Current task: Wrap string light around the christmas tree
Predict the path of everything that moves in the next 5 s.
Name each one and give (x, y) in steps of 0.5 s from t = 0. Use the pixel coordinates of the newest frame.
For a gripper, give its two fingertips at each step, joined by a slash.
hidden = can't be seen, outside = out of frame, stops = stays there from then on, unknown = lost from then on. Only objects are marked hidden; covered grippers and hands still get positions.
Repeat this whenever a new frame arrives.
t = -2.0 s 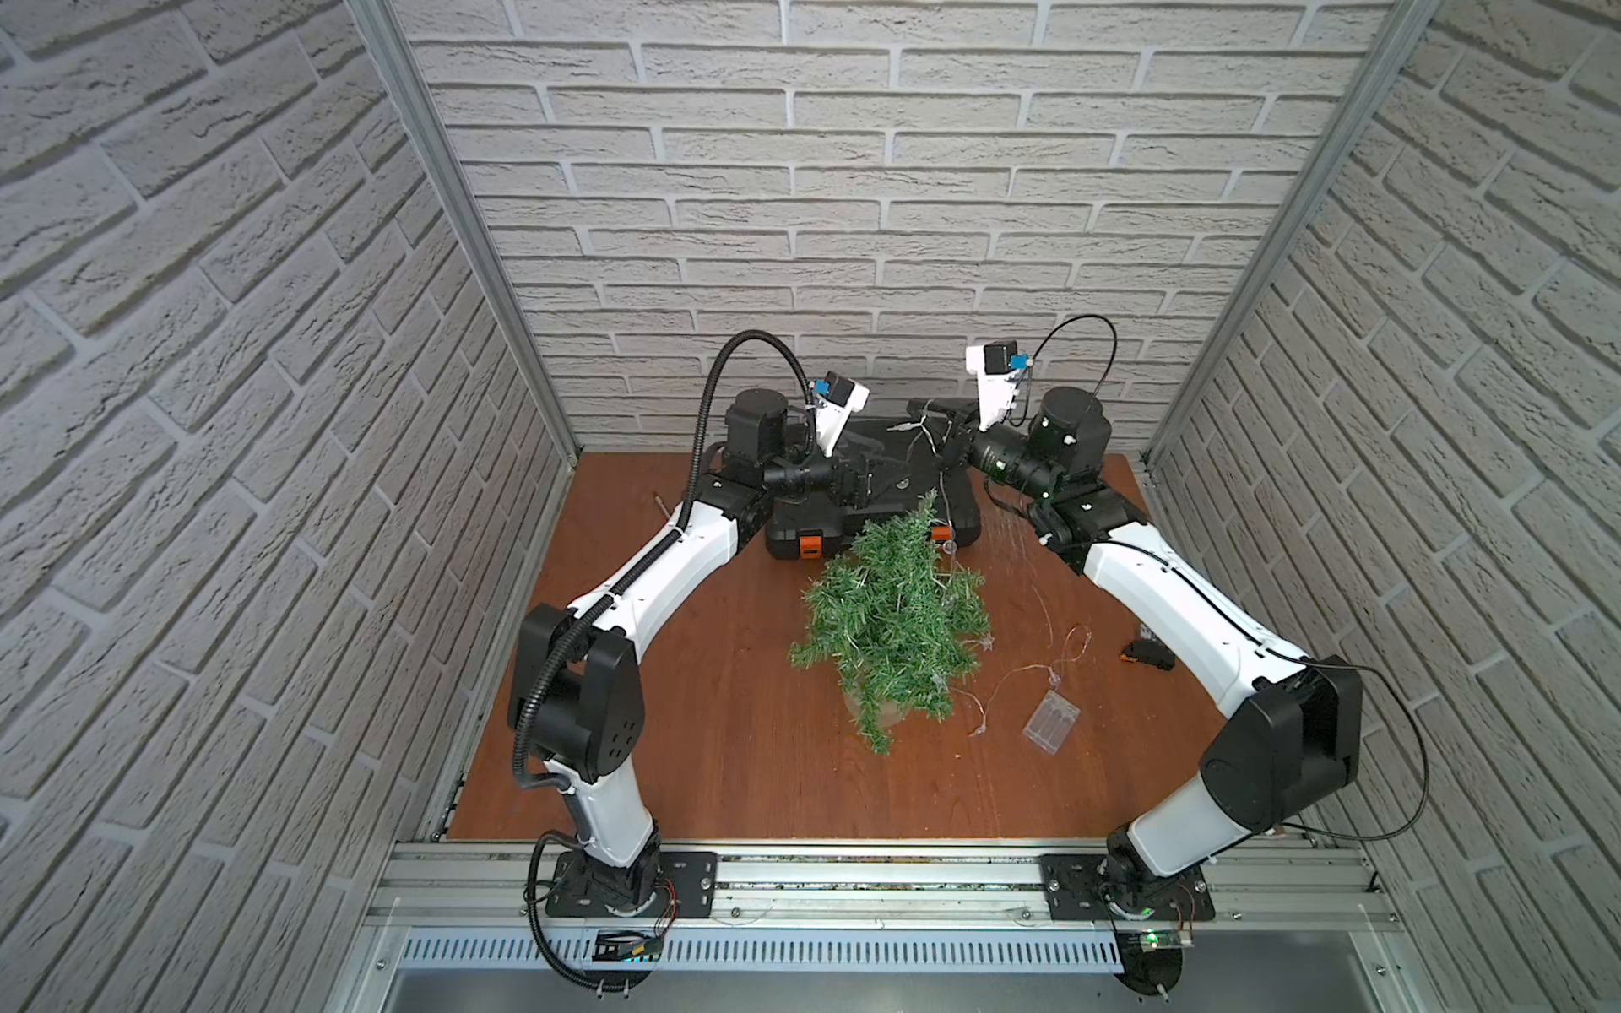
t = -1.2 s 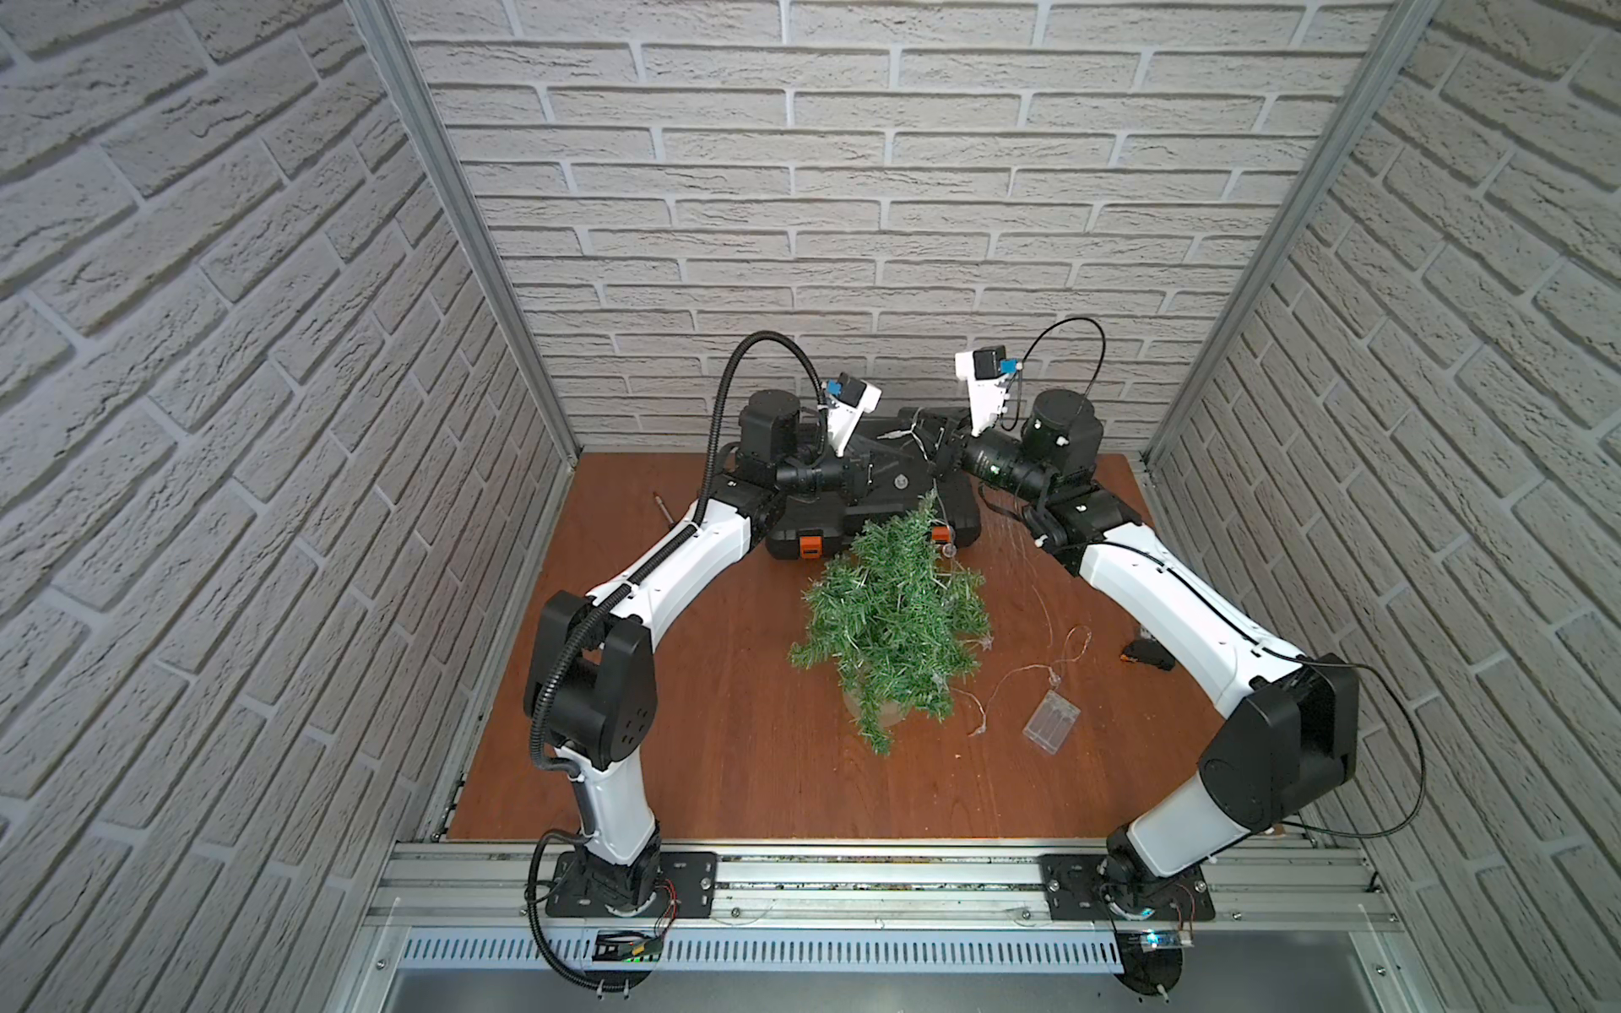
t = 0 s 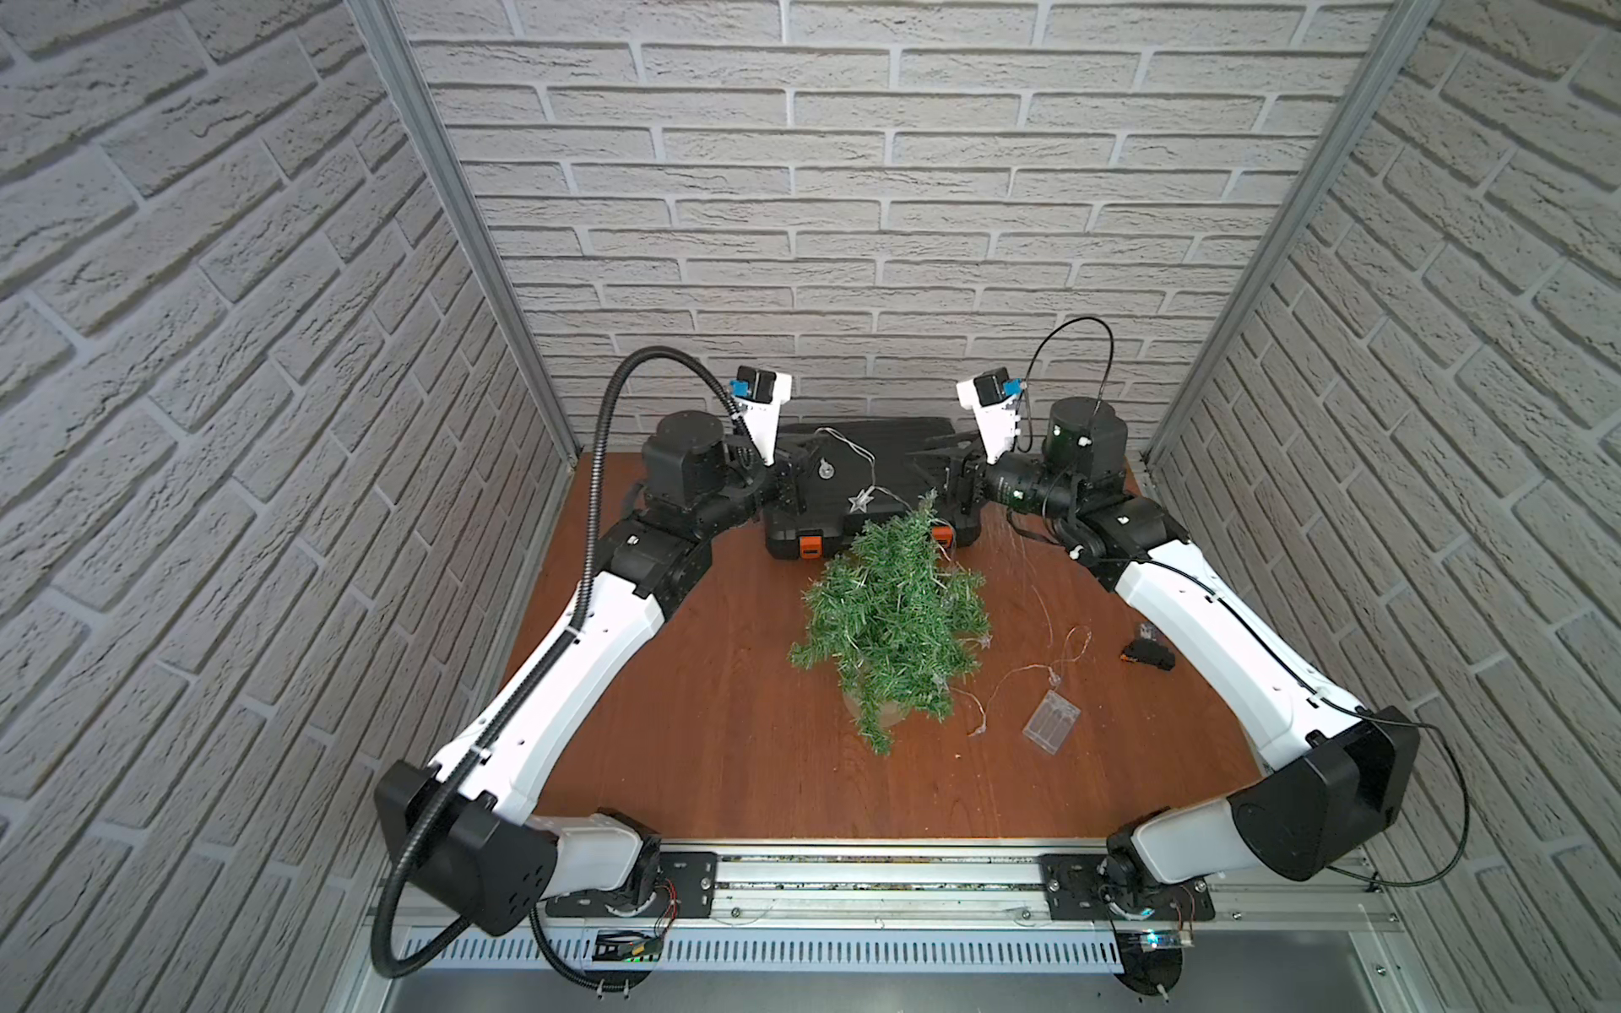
string light: (932, 588) (927, 610) (925, 629) (924, 639) (924, 641) (924, 641) (924, 641) (924, 641) (926, 638) (931, 627) (936, 615)
robot's left gripper: (829, 443)/(830, 443) (818, 520)/(819, 521) (838, 637)/(839, 638) (814, 680)/(814, 680) (801, 664)/(829, 681) (768, 641)/(816, 668) (742, 631)/(799, 659) (735, 631)/(793, 657) (731, 632)/(790, 658) (763, 606)/(816, 637) (838, 584)/(877, 639)
robot's right gripper: (906, 459)/(925, 445) (955, 468)/(985, 458) (985, 509)/(1018, 502) (1006, 555)/(1044, 550) (1027, 641)/(1068, 652) (1030, 688)/(1092, 722) (1025, 699)/(1077, 729) (1031, 704)/(1072, 729) (1040, 696)/(1071, 714) (1097, 536)/(1135, 554) (1122, 438)/(1162, 450)

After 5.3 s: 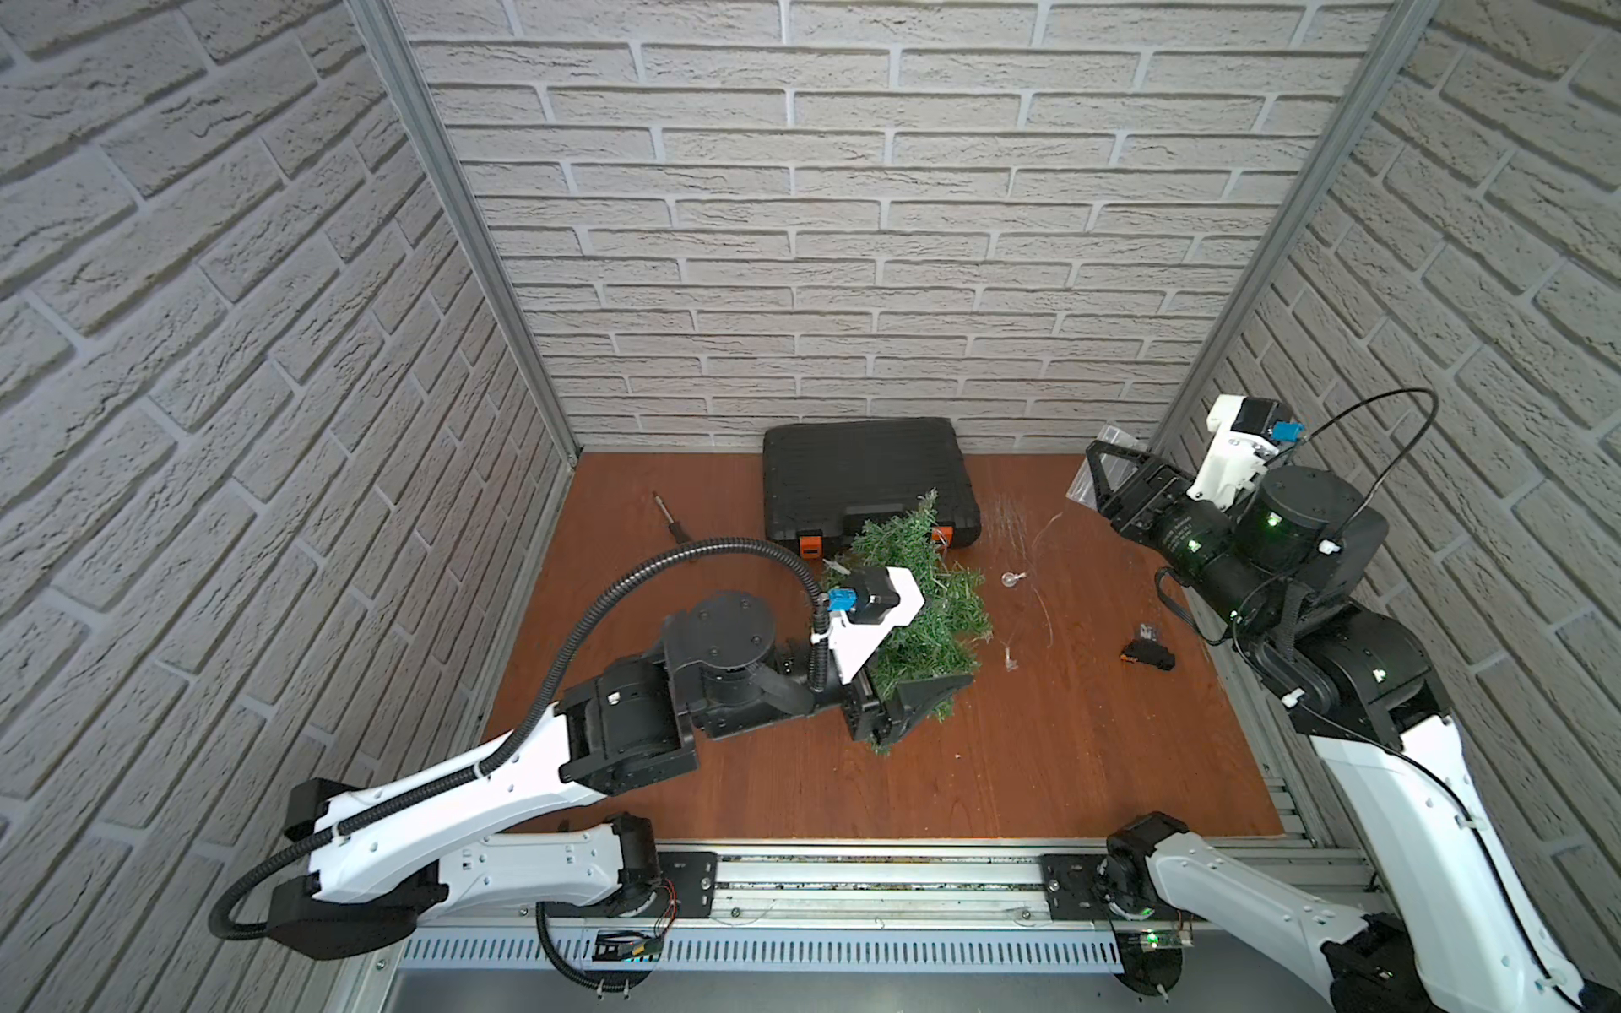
clear battery box: (1104, 471) (1110, 492) (1109, 496) (1105, 496) (1101, 488) (1087, 458) (1101, 451) (1130, 450) (1136, 471) (1011, 476) (830, 474)
robot's left gripper: (932, 601)/(968, 673) (1023, 548)/(1066, 592) (1074, 517)/(1110, 549) (1088, 517)/(1104, 530) (1084, 516)/(1099, 529) (1063, 476)/(1078, 488) (1078, 473)/(1093, 486) (1108, 462)/(1123, 477) (1126, 482)/(1141, 500) (1009, 498)/(1024, 516) (794, 501)/(811, 514)
robot's right gripper: (1094, 447)/(1123, 462) (1110, 465)/(1121, 484) (1101, 477)/(1110, 496) (1100, 473)/(1108, 491) (1093, 466)/(1114, 502) (1121, 523)/(1165, 536) (1014, 629)/(1067, 623) (988, 643)/(1042, 639) (1015, 610)/(1046, 614) (1074, 484)/(1075, 484) (1032, 510)/(1032, 509)

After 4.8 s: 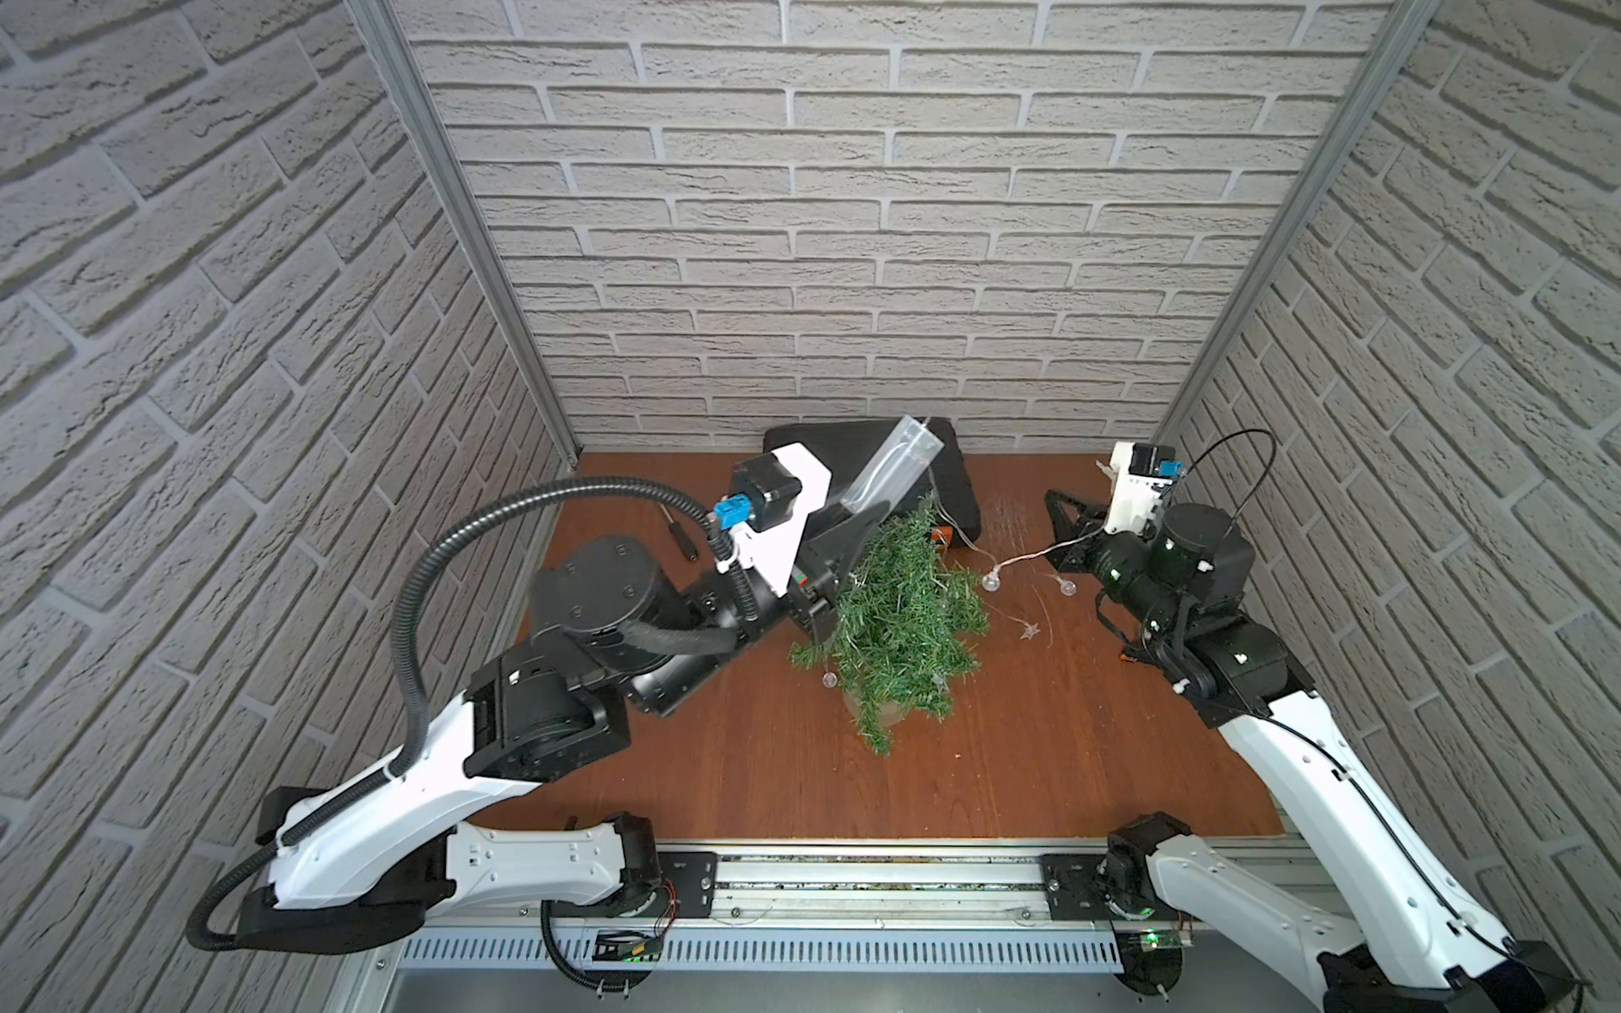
clear battery box: (892, 469) (781, 476) (700, 479) (650, 467) (667, 423) (719, 398) (808, 427) (887, 441) (919, 469) (922, 481) (907, 494)
string light: (952, 582) (909, 593) (862, 610) (826, 616) (818, 608) (830, 611) (852, 617) (866, 620) stops
robot's left gripper: (873, 490)/(890, 506) (707, 509)/(725, 519) (641, 520)/(661, 525) (651, 500)/(670, 501) (656, 439)/(672, 438) (701, 425)/(716, 425) (798, 436)/(809, 438) (875, 449)/(885, 455) (899, 470)/(905, 482) (902, 477)/(904, 490) (907, 491)/(907, 505)
robot's right gripper: (1048, 494)/(1049, 494) (997, 542)/(998, 542) (868, 619)/(869, 618) (819, 613)/(827, 604) (811, 619)/(842, 582) (842, 614)/(876, 565) (921, 557)/(974, 514) (1007, 464)/(1073, 444) (964, 479)/(1009, 450) (941, 513)/(961, 462) (933, 507)/(944, 466)

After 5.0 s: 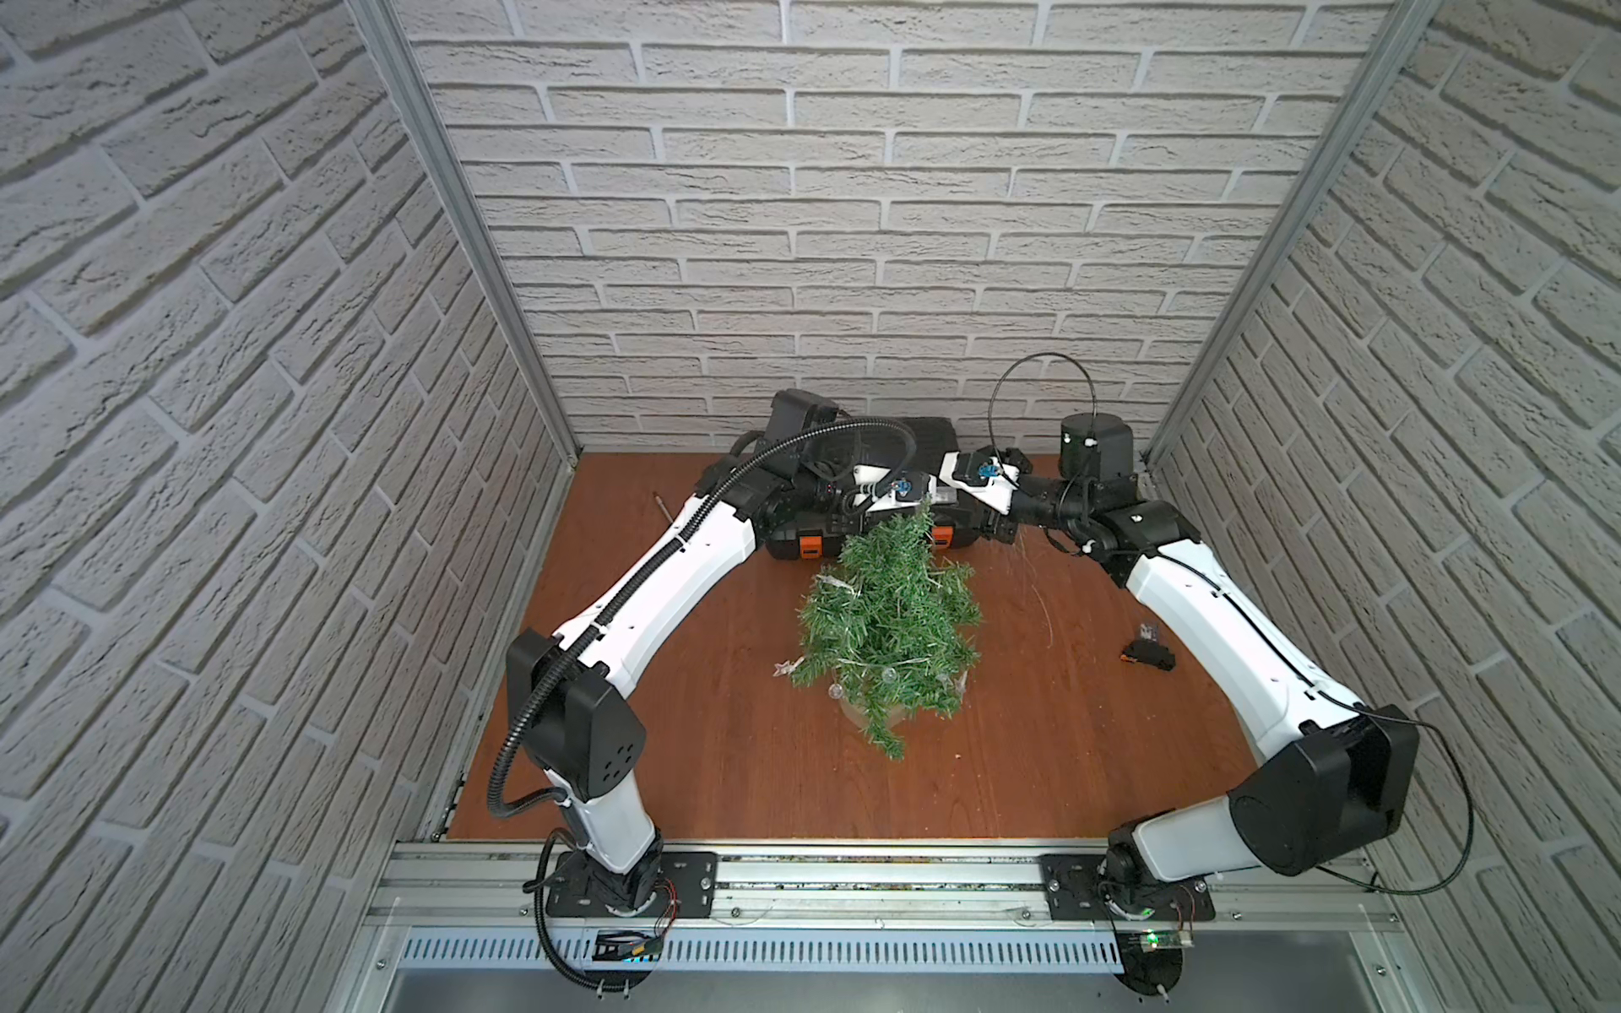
clear battery box: (907, 494) (904, 496) (908, 491) (936, 465) (990, 463) (1021, 514) (1009, 574) (979, 624) (965, 647) (961, 654) (957, 661)
robot's left gripper: (907, 491)/(907, 505) (906, 490)/(905, 504) (905, 483)/(904, 504) (849, 425)/(868, 497) (800, 404)/(842, 464) (715, 414)/(784, 444) (804, 560)/(848, 589) (833, 621)/(878, 657) (818, 594)/(871, 624) (810, 586)/(866, 614) (803, 578)/(859, 603)
robot's right gripper: (933, 507)/(944, 466) (923, 505)/(928, 480) (924, 506)/(926, 490) (941, 478)/(948, 466) (991, 475)/(1003, 467) (1022, 534)/(1035, 527) (996, 598)/(1005, 587) (973, 643)/(980, 630) (946, 680)/(953, 661) (947, 677)/(960, 651) (961, 667)/(984, 642)

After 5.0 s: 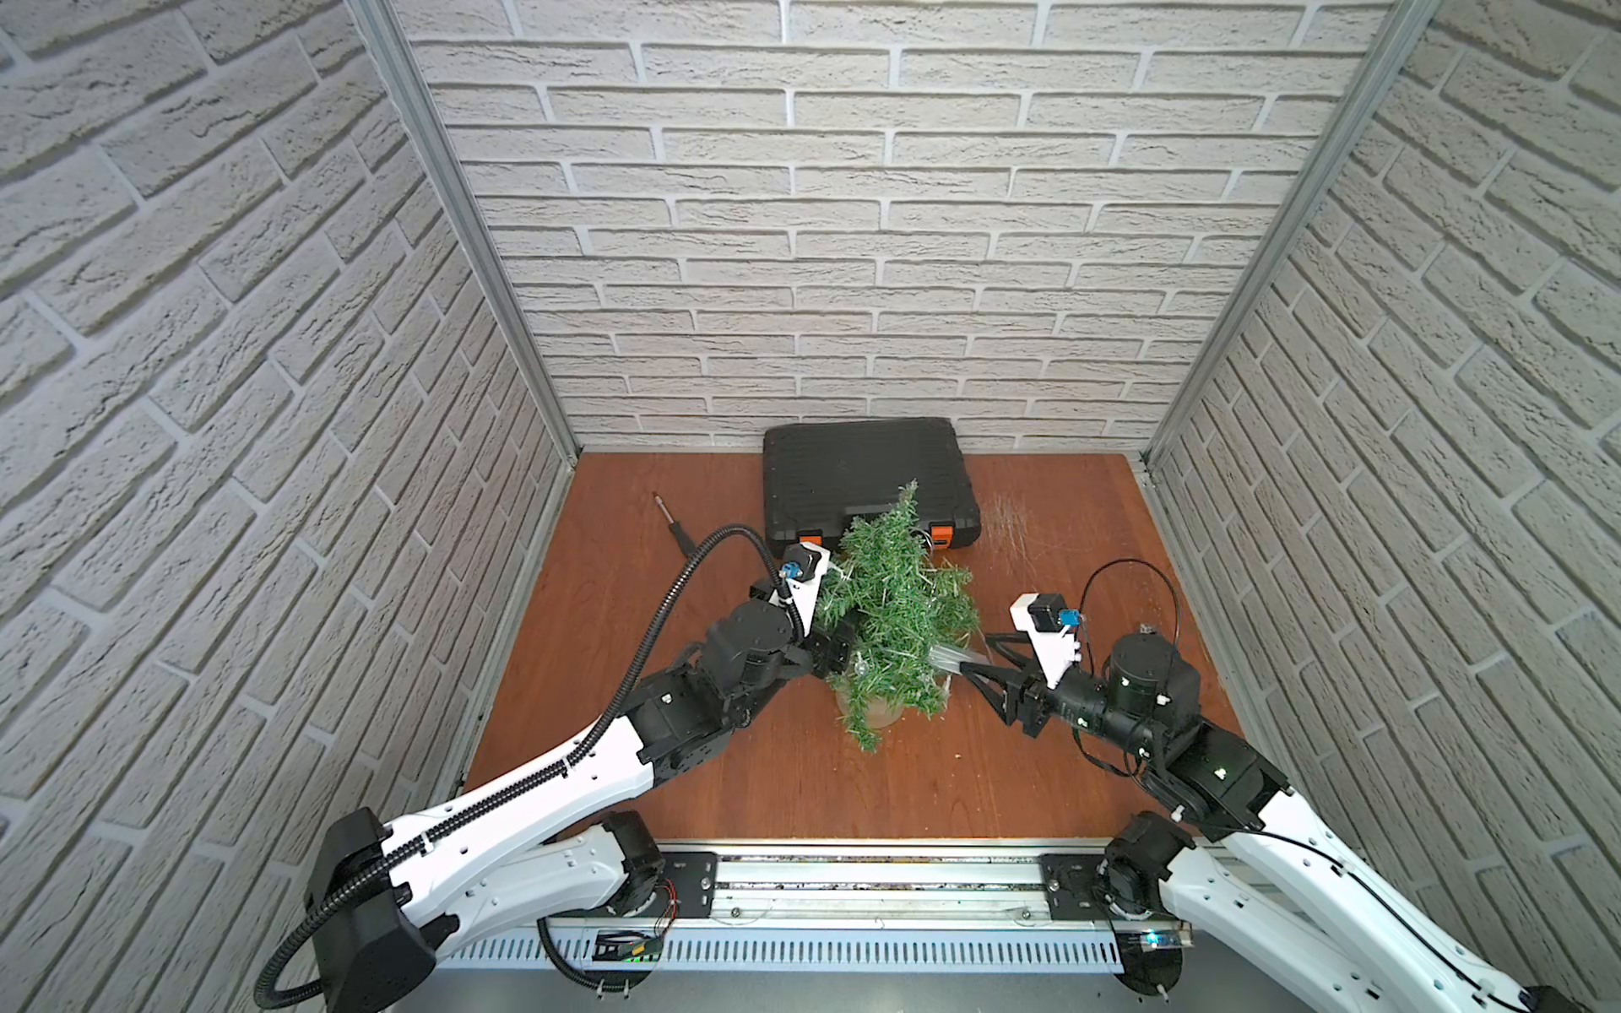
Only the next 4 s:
clear battery box: (957, 661) (967, 685) stops
robot's left gripper: (803, 578)/(859, 603) (799, 574)/(854, 596) (804, 574)/(858, 598) (813, 567)/(875, 601) (755, 534)/(827, 574) (595, 519)/(672, 510) (574, 634)/(637, 614) (605, 601)/(666, 593) (608, 599)/(668, 592)
robot's right gripper: (961, 667)/(984, 642) (975, 664)/(1002, 647) (977, 659)/(1006, 646) (983, 665)/(1014, 650) (1016, 620)/(1056, 603) (1039, 546)/(1093, 540) (1049, 578)/(1096, 579) (1043, 589)/(1088, 590) (1020, 587)/(1080, 585)

